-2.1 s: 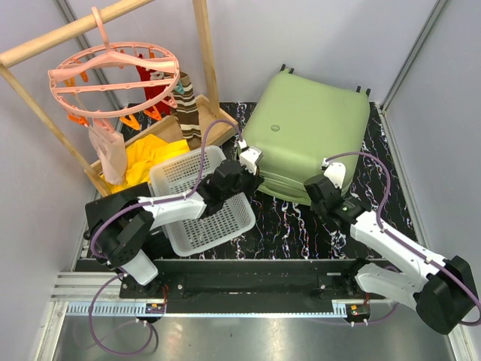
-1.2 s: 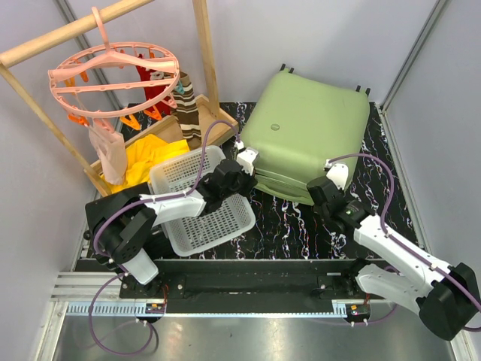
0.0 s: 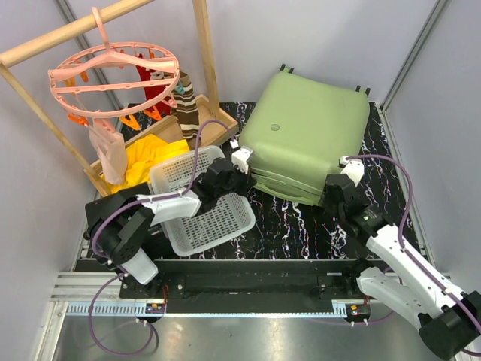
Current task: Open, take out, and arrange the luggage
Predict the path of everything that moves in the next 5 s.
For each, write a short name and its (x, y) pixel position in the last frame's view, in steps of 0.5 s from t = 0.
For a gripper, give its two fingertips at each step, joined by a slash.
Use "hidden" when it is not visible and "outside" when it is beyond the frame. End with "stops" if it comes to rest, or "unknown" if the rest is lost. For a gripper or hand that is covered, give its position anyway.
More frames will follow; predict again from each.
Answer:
green hard-shell suitcase: (304, 137) (304, 137) (304, 137) (304, 137) (304, 137) (307, 136) (308, 136) (312, 134) stops
robot's left gripper: (256, 181)/(256, 181) (259, 186)/(271, 195) (281, 212)/(297, 214) (282, 204)/(297, 199) (283, 199)/(294, 195) (287, 197)/(289, 197) (286, 194)/(286, 194) (282, 189)/(282, 189) (283, 186)/(283, 186) (279, 174)/(294, 178) (230, 149)/(251, 153)
robot's right gripper: (324, 194)/(334, 196) (316, 197)/(331, 199) (316, 195)/(330, 198) (315, 196)/(327, 200) (316, 198)/(325, 201) (327, 197)/(330, 199) (334, 198)/(334, 198) (344, 196)/(344, 196) (343, 192)/(346, 192) (309, 184)/(325, 183) (294, 178)/(311, 175)

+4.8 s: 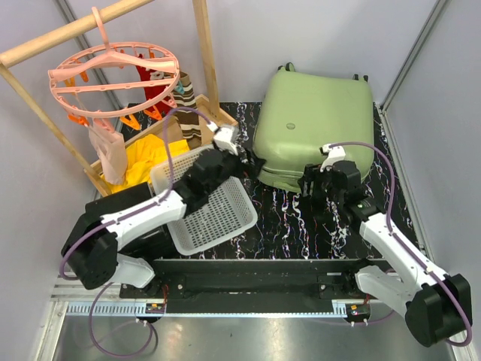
green hard-shell suitcase: (314, 132) (314, 132) (314, 132) (314, 132) (314, 132) (314, 132) (314, 132) (317, 130) (320, 130) (322, 130) (325, 129)
robot's left gripper: (244, 154)/(266, 160) (223, 154)/(242, 154) (235, 156)/(251, 157) (243, 158)/(257, 158) (246, 159)/(257, 159) (244, 159)/(255, 159) (253, 159)/(254, 159) (256, 158)/(256, 158) (260, 159)/(260, 159) (265, 158)/(265, 158) (266, 159)/(266, 159)
robot's right gripper: (299, 181)/(315, 178) (261, 168)/(281, 160) (261, 179)/(283, 172) (264, 173)/(287, 169) (271, 174)/(294, 173) (274, 173)/(297, 173) (277, 169)/(300, 170) (282, 164)/(305, 165) (288, 151)/(312, 152) (309, 133)/(334, 138) (366, 109)/(390, 120)

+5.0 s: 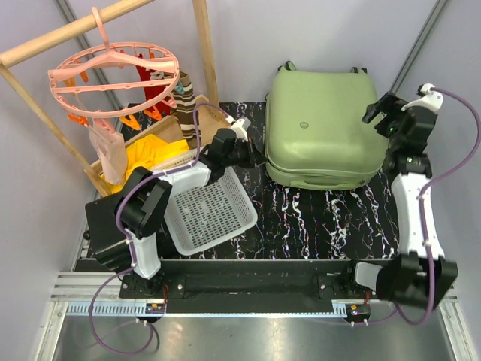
green hard-shell suitcase: (325, 129) (323, 130) (311, 133) (304, 135) (297, 137) (294, 138) (294, 138) (295, 138) (297, 138) (299, 138) (304, 138)
robot's left gripper: (266, 159)/(266, 159) (249, 147)/(265, 150) (237, 141)/(255, 145) (233, 143)/(252, 149) (224, 144)/(245, 149) (219, 148)/(240, 152) (219, 149)/(240, 153) (217, 149)/(238, 153) (223, 148)/(245, 153) (263, 130)/(284, 136) (250, 127)/(269, 128)
robot's right gripper: (369, 107)/(392, 119) (369, 118)/(383, 128) (352, 130)/(366, 138) (328, 142)/(343, 149) (332, 154)/(350, 157) (302, 199)/(315, 200) (295, 200)/(308, 201) (294, 199)/(302, 200) (303, 199)/(303, 199) (314, 201)/(314, 201) (334, 198)/(334, 198)

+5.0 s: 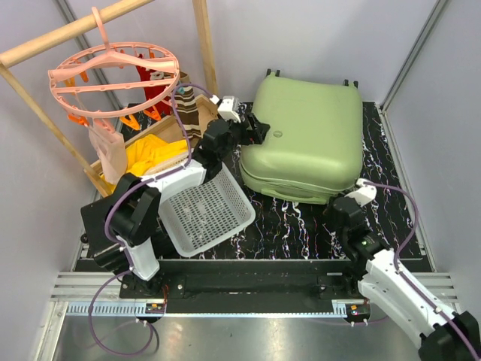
green hard-shell suitcase: (304, 138) (307, 138) (306, 137) (304, 135) (303, 135) (302, 135) (299, 136) stops
robot's left gripper: (249, 125)/(269, 127) (251, 127)/(271, 128) (255, 159)/(277, 170) (294, 190)/(303, 211) (301, 192)/(307, 207) (303, 196)/(304, 197) (292, 198)/(292, 198) (287, 197)/(287, 197) (277, 194)/(277, 194) (254, 177)/(254, 178) (263, 188)/(271, 199)

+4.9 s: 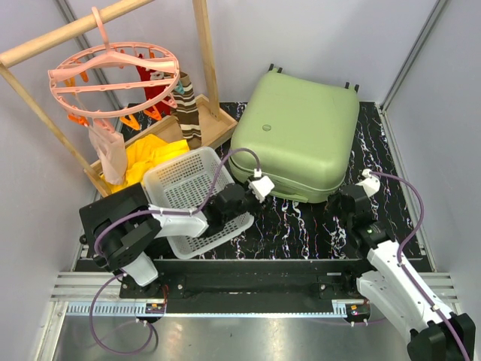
green hard-shell suitcase: (296, 136) (297, 136) (298, 136) (298, 136) (295, 137) (295, 137) (295, 137) (295, 137) (297, 136) (304, 138) (313, 141)
robot's left gripper: (262, 187)/(270, 197) (277, 187)/(286, 204) (286, 190)/(289, 198) (284, 192)/(285, 194) (275, 191)/(277, 194) (275, 190)/(277, 193) (275, 190)/(277, 193) (276, 190)/(278, 193) (280, 192)/(282, 195) (305, 198)/(306, 201) (326, 203)/(328, 206)
robot's right gripper: (331, 197)/(331, 197) (331, 197)/(331, 197) (333, 196)/(333, 196) (334, 196)/(334, 196) (332, 197)/(332, 197) (339, 193)/(339, 193) (345, 185)/(345, 185) (349, 181)/(355, 183) (368, 171)/(384, 179) (351, 163)/(369, 169) (355, 161)/(375, 167)

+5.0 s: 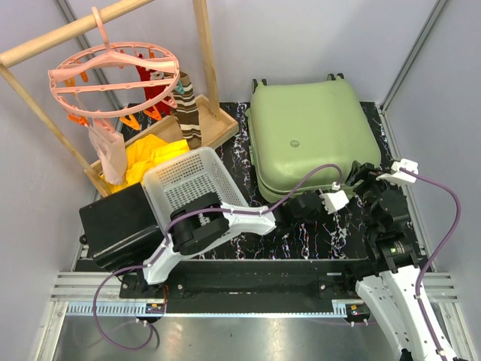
green hard-shell suitcase: (313, 141) (313, 141) (313, 141) (313, 141) (316, 140) (320, 139) (322, 138) stops
pink round clip hanger: (114, 79) (114, 79) (114, 79) (114, 79) (115, 79) (115, 79) (115, 79) (120, 77) (124, 76) stops
brown striped sock: (186, 108) (186, 108) (186, 108) (186, 108) (186, 108) (186, 108) (186, 108) (184, 100) (180, 94) (183, 96) (188, 100)
robot's left gripper: (326, 203)/(327, 206) (331, 187)/(342, 211) (252, 144)/(273, 158) (224, 157)/(245, 157) (202, 154)/(223, 149) (196, 150)/(218, 145) (200, 148)/(221, 144) (241, 153)/(261, 152) (251, 151)/(268, 150) (251, 155)/(267, 154) (246, 161)/(262, 159)
robot's right gripper: (355, 161)/(375, 167) (367, 145)/(389, 151) (301, 142)/(323, 139) (243, 175)/(265, 164) (230, 172)/(253, 163) (237, 167)/(259, 157) (258, 156)/(279, 147) (280, 151)/(305, 144) (283, 161)/(308, 153) (274, 170)/(297, 160) (278, 170)/(298, 160)

